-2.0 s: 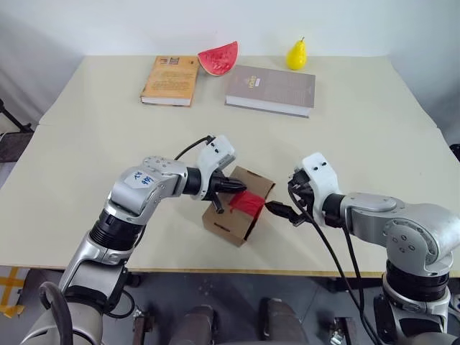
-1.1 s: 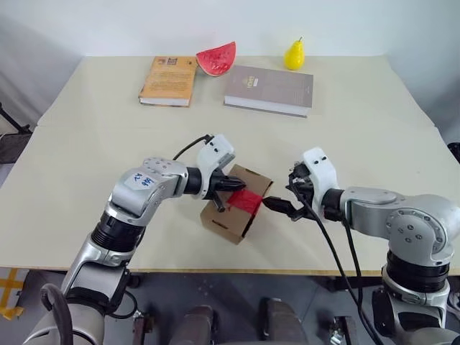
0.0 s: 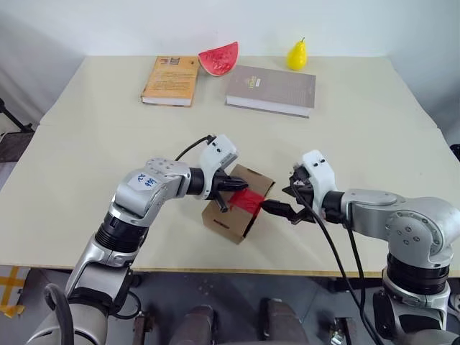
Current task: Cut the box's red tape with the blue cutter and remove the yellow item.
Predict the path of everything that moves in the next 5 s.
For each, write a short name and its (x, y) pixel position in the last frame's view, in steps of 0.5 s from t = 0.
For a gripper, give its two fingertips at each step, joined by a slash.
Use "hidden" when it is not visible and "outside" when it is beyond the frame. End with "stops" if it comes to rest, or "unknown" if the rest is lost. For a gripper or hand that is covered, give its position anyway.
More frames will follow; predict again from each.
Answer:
cardboard box with red tape: (238, 205) (240, 204) (239, 203) (239, 203) (243, 205) (245, 207) (241, 207) (241, 205) (251, 197) (262, 190) (276, 185)
left gripper: (249, 185)/(247, 183) (250, 185)/(247, 183) (250, 186)/(248, 183) (250, 188)/(248, 186) (251, 190)/(249, 187) (251, 191)/(248, 188) (247, 190)/(245, 187) (246, 188)/(244, 186) (247, 182)/(245, 179) (249, 175)/(247, 173) (253, 181)/(251, 179)
right gripper: (260, 205)/(263, 207) (262, 206)/(265, 208) (260, 206)/(263, 208) (258, 204)/(261, 206) (268, 206)/(271, 208) (275, 210)/(278, 213) (263, 210)/(266, 213) (256, 207)/(259, 210) (270, 195)/(273, 197) (284, 183)/(287, 185) (293, 170)/(296, 172)

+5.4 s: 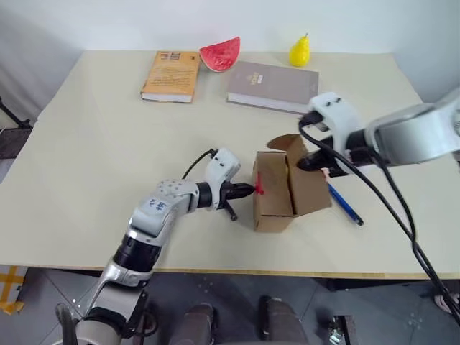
cardboard box with red tape: (283, 185) (280, 182) (278, 181) (278, 182) (277, 192) (277, 194) (275, 193) (284, 194) (282, 194) (293, 188) (298, 151)
yellow plush toy: (277, 179) (272, 175) (268, 173) (256, 175) (256, 182) (253, 187) (251, 186) (260, 187) (259, 184) (268, 175) (266, 155)
left gripper: (256, 190)/(254, 188) (260, 179)/(258, 176) (262, 176)/(259, 173) (244, 186)/(241, 182) (237, 208)/(235, 202) (225, 209)/(220, 196) (203, 198)/(192, 175) (256, 189)/(252, 161) (263, 192)/(262, 172) (273, 172)/(267, 162) (272, 151)/(265, 144)
right gripper: (297, 164)/(300, 166) (290, 160)/(293, 162) (288, 161)/(291, 163) (303, 161)/(305, 164) (309, 180)/(312, 183) (306, 178)/(314, 177) (338, 175)/(365, 155) (349, 211)/(371, 179) (353, 216)/(382, 185) (355, 208)/(385, 176) (358, 193)/(383, 160)

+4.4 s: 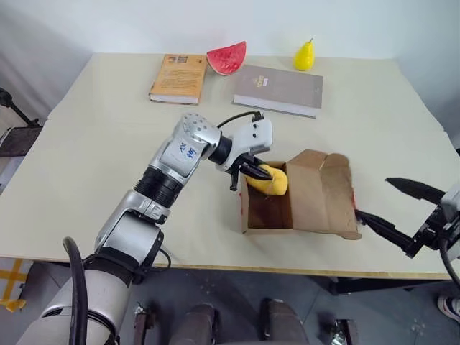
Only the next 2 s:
cardboard box with red tape: (291, 196) (298, 156) (296, 131) (274, 137) (274, 137)
yellow plush toy: (267, 180) (269, 155) (255, 157) (229, 137) (105, 176)
left gripper: (272, 178)/(267, 166) (275, 151)/(267, 144) (261, 153)/(255, 147) (233, 131)/(226, 127) (116, 171)/(108, 168)
right gripper: (354, 211)/(385, 180) (359, 194)/(385, 161) (353, 190)/(376, 156) (351, 187)/(373, 153) (345, 185)/(359, 148)

